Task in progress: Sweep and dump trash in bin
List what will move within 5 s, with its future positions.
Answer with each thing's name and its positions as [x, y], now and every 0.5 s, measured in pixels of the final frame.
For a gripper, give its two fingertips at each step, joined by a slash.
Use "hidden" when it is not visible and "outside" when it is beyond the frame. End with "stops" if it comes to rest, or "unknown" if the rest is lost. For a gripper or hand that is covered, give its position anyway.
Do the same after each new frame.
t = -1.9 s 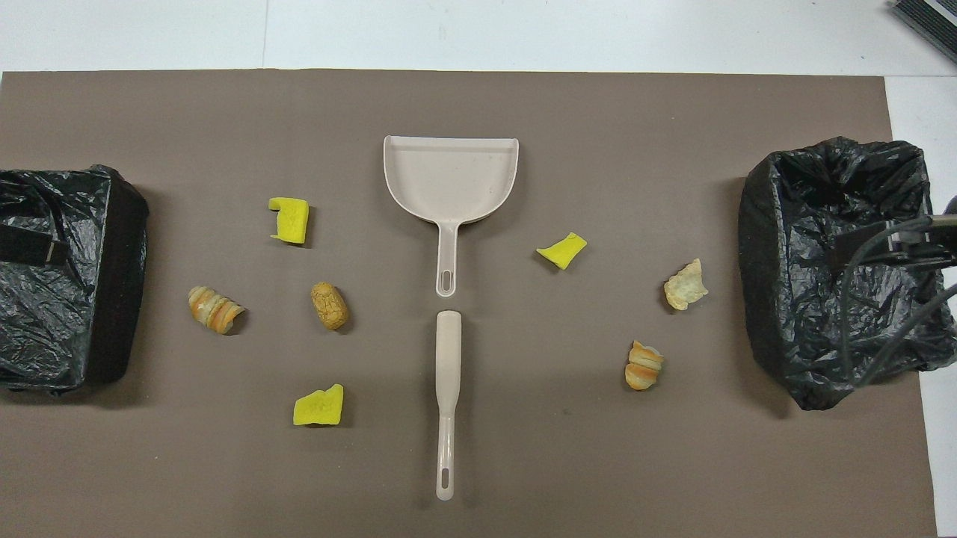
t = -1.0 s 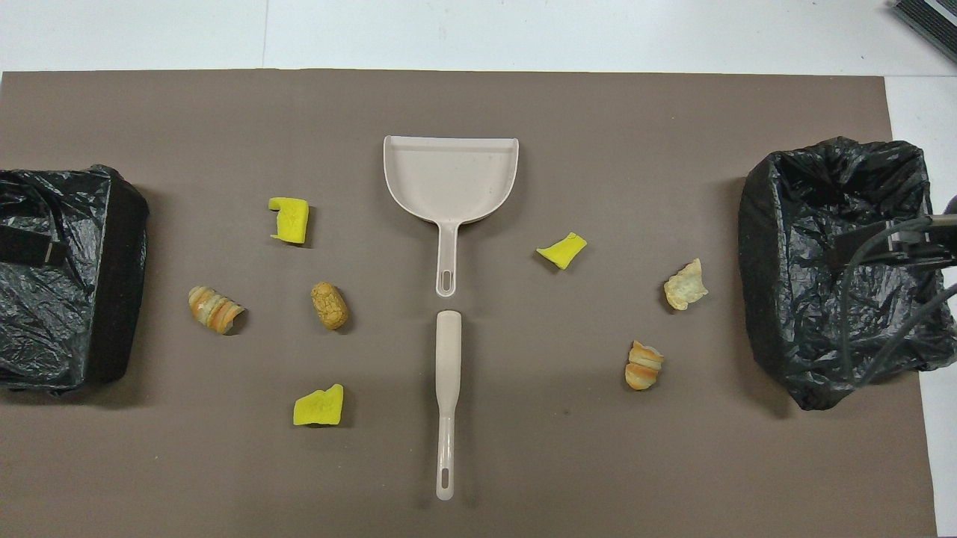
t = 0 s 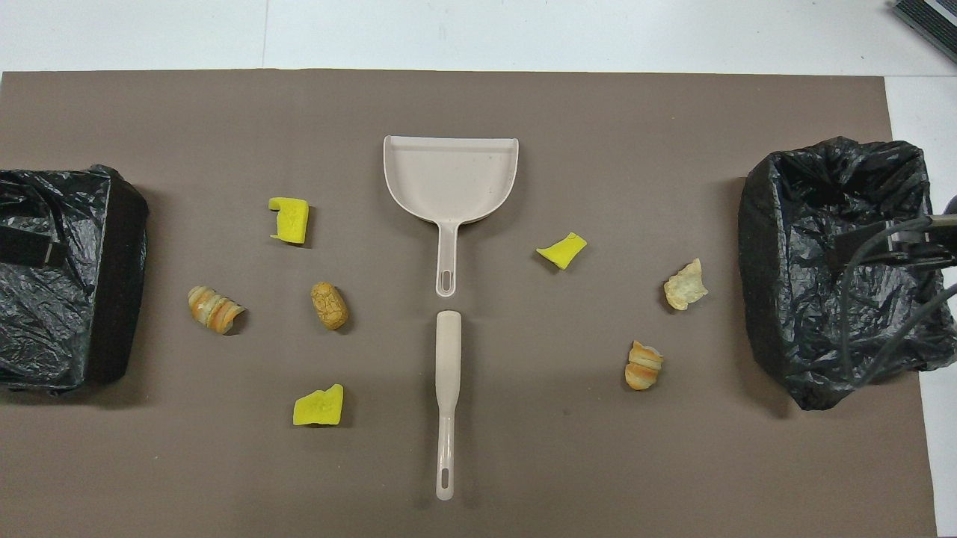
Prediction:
beige hand brush: [447, 400] [447, 400] [447, 400] [447, 400] [447, 400] [447, 400] [447, 400] [447, 401] [444, 402] [403, 398] [315, 377]
robot's left gripper: [57, 255]/outside [63, 264]/outside [79, 275]/outside [210, 297]/[131, 277] [355, 349]/[282, 333] [427, 389]/[362, 379] [466, 434]/[409, 422] [462, 445]/[424, 437] [444, 446]/[428, 444] [395, 435]/[377, 435] [308, 413]/[289, 415]
robot's right gripper: [917, 261]/[833, 260] [917, 261]/[833, 260] [917, 261]/[833, 260] [917, 261]/[833, 260] [917, 261]/[833, 260] [895, 238]/[813, 246] [724, 203]/[656, 213] [591, 213]/[529, 214] [512, 212]/[454, 210] [493, 223]/[441, 225] [466, 245]/[431, 248]

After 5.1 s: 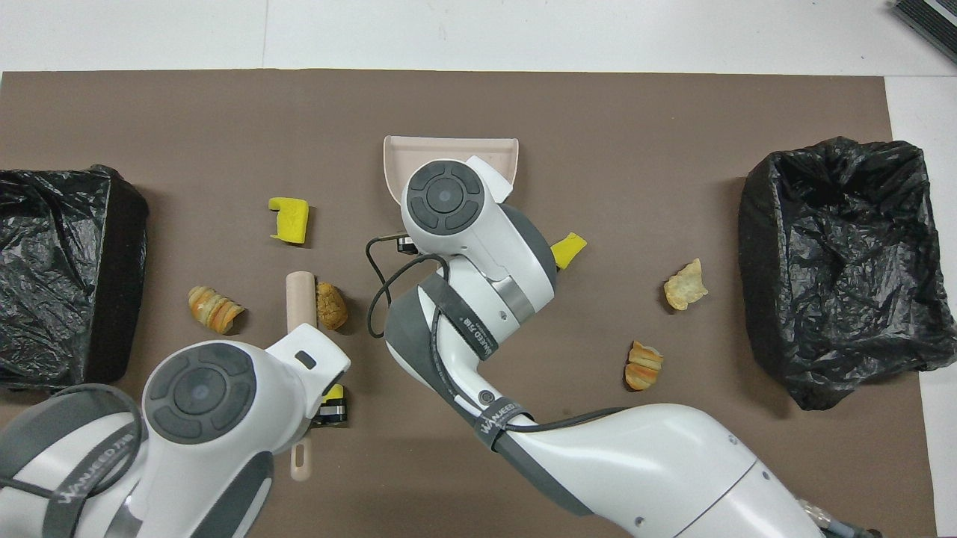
beige dustpan: [450, 191] [444, 190] [444, 193] [431, 199] [445, 228] [458, 256] [459, 268] [457, 274] [454, 280] stops
beige hand brush: [301, 371] [233, 342] [200, 323] [174, 317] [209, 317] [285, 328] [267, 309] [244, 299] [279, 335] [340, 357] [356, 356]
striped croissant piece: [215, 309] hidden [215, 309] [216, 309] [227, 309] [305, 318] [328, 322] [330, 323] [332, 322] [365, 317] [379, 315]
brown oval bread roll: [329, 305] [329, 305] [329, 305] [329, 305] [329, 305] [336, 304] [347, 302] [350, 302] [350, 302] [373, 291] [381, 285]
robot's left gripper: [289, 402]/[269, 405] [237, 375]/[219, 379] [196, 354]/[178, 360] [196, 353]/[180, 359] [227, 354]/[210, 359] [305, 369]/[288, 370] [288, 351]/[270, 353] [252, 338]/[235, 340] [300, 381]/[284, 385] [367, 397]/[351, 403] [415, 385]/[400, 389]
robot's right gripper: [461, 250]/[431, 253] [464, 258]/[439, 261] [464, 263]/[446, 265] [472, 265]/[455, 274] [522, 248]/[513, 265] [546, 254]/[544, 272] [542, 249]/[543, 267] [539, 255]/[541, 273] stops

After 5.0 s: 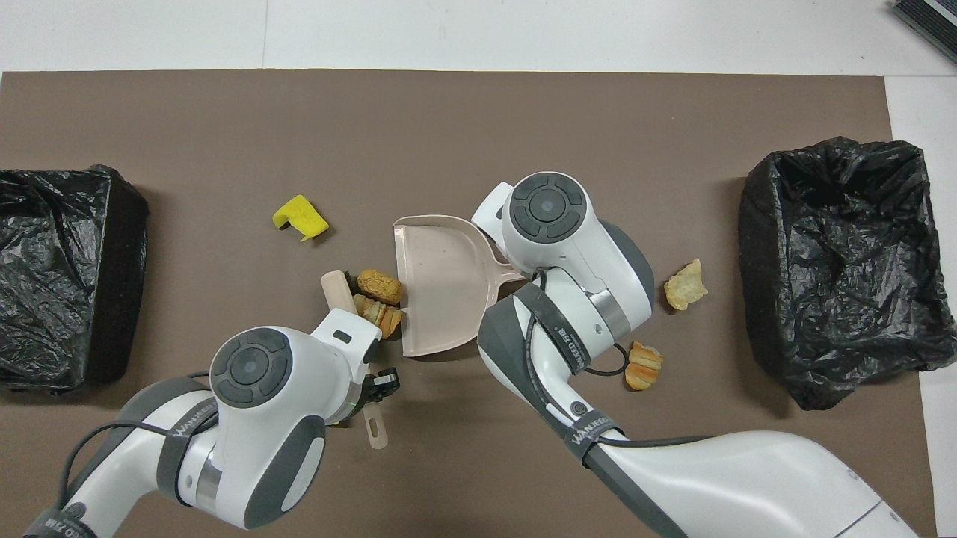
beige hand brush: [356, 356] [360, 360] [330, 392] [313, 417] [313, 429] [314, 441] [345, 401] [373, 374] [417, 350] [363, 343] [289, 288]
wide yellow sponge piece: [318, 407] hidden hidden hidden hidden [335, 399] [367, 370] [390, 349] [437, 318] [434, 331] [432, 332]
striped croissant piece: [377, 315] [432, 312] [450, 311] [451, 312] [453, 313] [454, 314] [455, 314] [455, 315] [469, 310] stops
brown oval bread roll: [380, 285] [417, 273] [429, 269] stops
robot's left gripper: [414, 386]/[398, 390] [408, 388]/[392, 392] [347, 432]/[330, 440] [318, 486]/[302, 497] [323, 493]/[310, 506] [355, 464]/[345, 478] [398, 399]/[389, 413] [443, 379]/[431, 391] [448, 386]/[434, 395] [390, 379]/[374, 386] [302, 330]/[285, 332]

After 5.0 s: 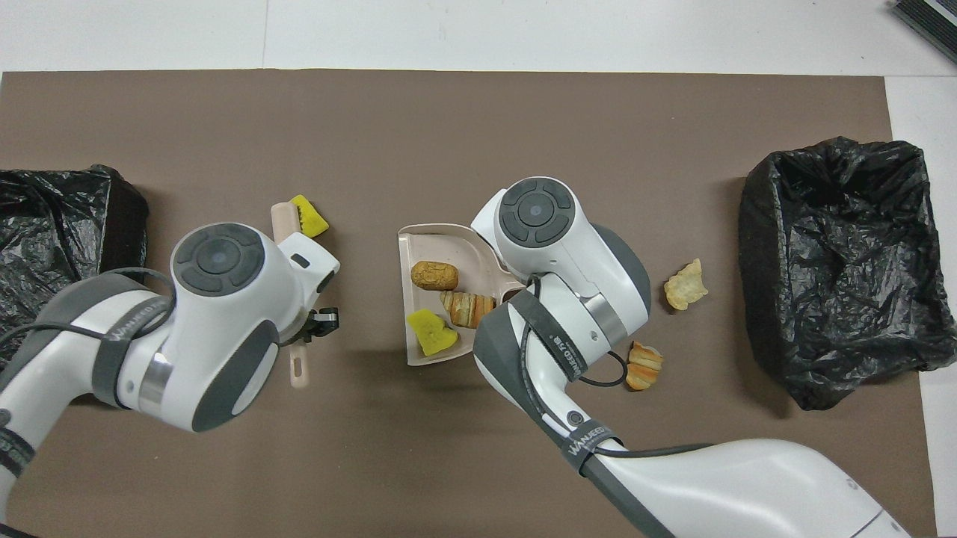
beige dustpan: [458, 291] [455, 290] [454, 290] [443, 287] [443, 287] [444, 287] [473, 281] [501, 275] [531, 257] [506, 255] [489, 257]
beige hand brush: [292, 290] [229, 256] [222, 259] [302, 295] [350, 314] [354, 313] [319, 274] [305, 245] [299, 212] [365, 241] [403, 268]
notched yellow sponge piece: [302, 217] [302, 217] [306, 217] [365, 223] [407, 207] [417, 195] [422, 200] [433, 204] [445, 207] [443, 208] [465, 239]
wide yellow sponge piece: [432, 332] [429, 329] [426, 327] [411, 323] [412, 323] [413, 323] [443, 315] [473, 310] [504, 294] [478, 291] [463, 294]
striped croissant piece: [468, 308] [467, 306] [466, 306] [453, 306] [453, 306] [454, 305] [485, 300] [514, 294] [541, 275] [515, 272] [501, 279]
brown oval bread roll: [434, 275] [434, 272] [433, 270] [423, 267] [424, 268] [428, 269] [460, 260] [488, 255] [516, 240] [490, 236] [490, 251]
robot's left gripper: [307, 332]/[289, 335] [221, 299]/[204, 297] [240, 313]/[224, 309] [301, 339]/[286, 334] [353, 362]/[339, 356] [350, 360]/[335, 354] [303, 304]/[287, 299] [270, 258]/[255, 251] [278, 245]/[264, 237] [352, 281]/[341, 271] [398, 312]/[386, 302]
robot's right gripper: [542, 269]/[544, 286] [541, 270]/[542, 288] [538, 272]/[538, 289] [529, 276]/[528, 293] [529, 276]/[528, 294] [530, 276]/[529, 294] [575, 269]/[574, 287] [633, 246]/[633, 265] [627, 233]/[629, 251] [593, 235]/[594, 253] [572, 241]/[572, 259]

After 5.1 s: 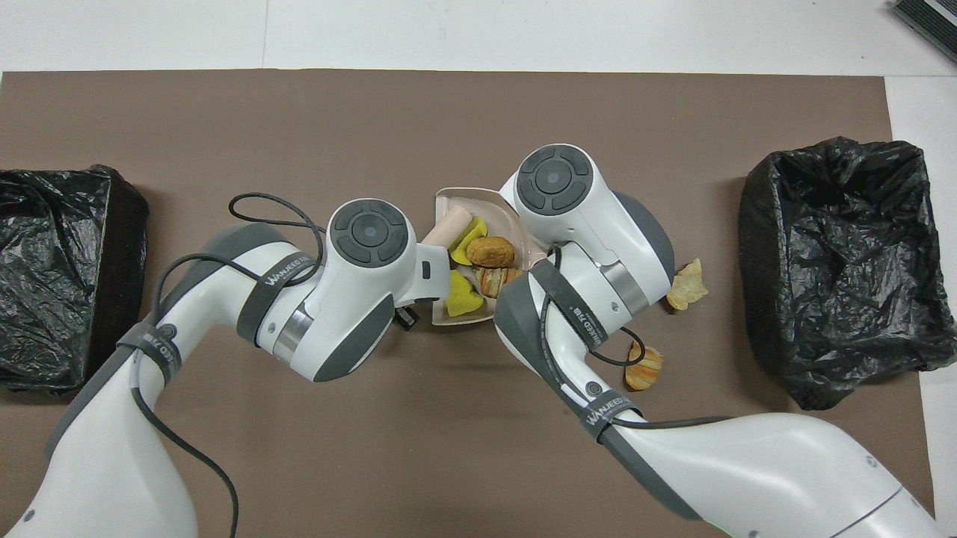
beige dustpan: [487, 257] [488, 247] [525, 227] [582, 215] [666, 206] [761, 221] [932, 274] [951, 286] [955, 293] [923, 281] [746, 236]
beige hand brush: [407, 271] [391, 260] [385, 278] [416, 354] [448, 419] [457, 455] [455, 468] stops
notched yellow sponge piece: [468, 242] [472, 230] [499, 207] [551, 188] [636, 176] [732, 189] [902, 240] [906, 246] [891, 244] hidden hidden
wide yellow sponge piece: [462, 294] [465, 286] [502, 269] [565, 260] [648, 255] [743, 271] [910, 321] [909, 331] [877, 332] [861, 333] hidden
striped croissant piece: [499, 279] [501, 273] [539, 256] [598, 242] [683, 237] [776, 251] [941, 299] [943, 307] [909, 310] hidden hidden
brown oval bread roll: [490, 253] [506, 247] [532, 216] [586, 203] [673, 195] [768, 210] [931, 260] [930, 268] [894, 274] hidden hidden
robot's left gripper: [399, 313]/[387, 303] [385, 302]/[371, 296] [384, 312]/[367, 310] [435, 420]/[418, 419] [471, 504]/[455, 506] [471, 517]/[454, 519] [488, 483]/[431, 487] [396, 341]/[326, 335] [218, 284]/[132, 268] [149, 258]/[58, 244] [145, 251]/[53, 237]
robot's right gripper: [572, 241]/[572, 259] [579, 233]/[579, 251] [619, 211]/[621, 230] [710, 188]/[714, 207] [848, 188]/[851, 209] outside outside outside outside outside [853, 223]/[852, 245]

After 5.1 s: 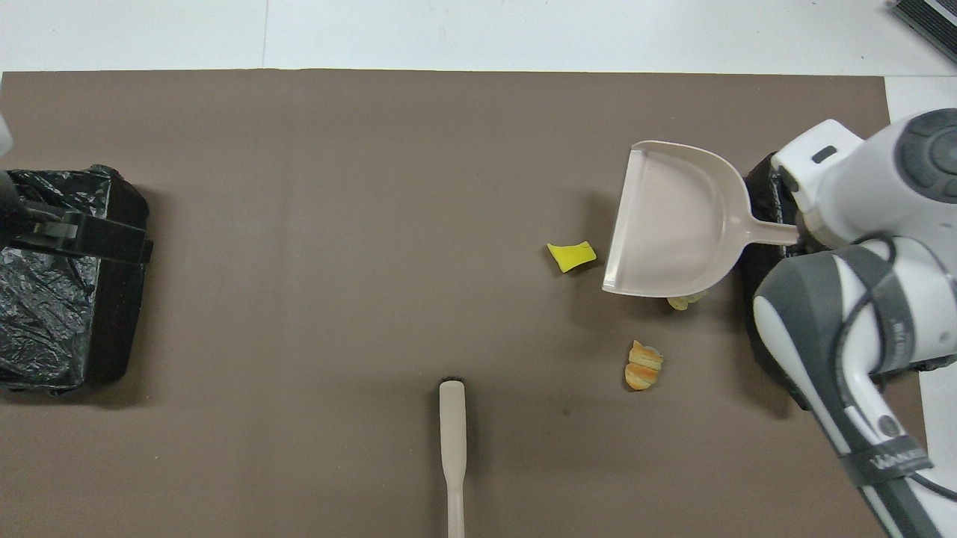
beige dustpan: [685, 223] [569, 211] [538, 194] [494, 208] [471, 206] stops
beige hand brush: [455, 469] [455, 469] [455, 469] [455, 469] [455, 469] [455, 469] [455, 469] [455, 469] [455, 469] [475, 474] [498, 477]
robot's left gripper: [144, 251]/[52, 237] [125, 247]/[32, 236] [125, 248]/[32, 237] [118, 247]/[25, 237] [117, 248]/[23, 238] [117, 228]/[23, 219] [253, 191]/[173, 181] [418, 240]/[351, 231] [480, 262]/[422, 257] [503, 284]/[449, 277] [483, 275]/[453, 271]
robot's right gripper: [810, 225]/[807, 247] [658, 256]/[647, 272] [590, 273]/[572, 281] [501, 290]/[483, 291] [487, 272]/[455, 271] [482, 306]/[425, 307] [472, 424]/[410, 428] [471, 503]/[417, 503] [476, 506]/[440, 505] [477, 513]/[461, 512] [557, 488]/[540, 483]

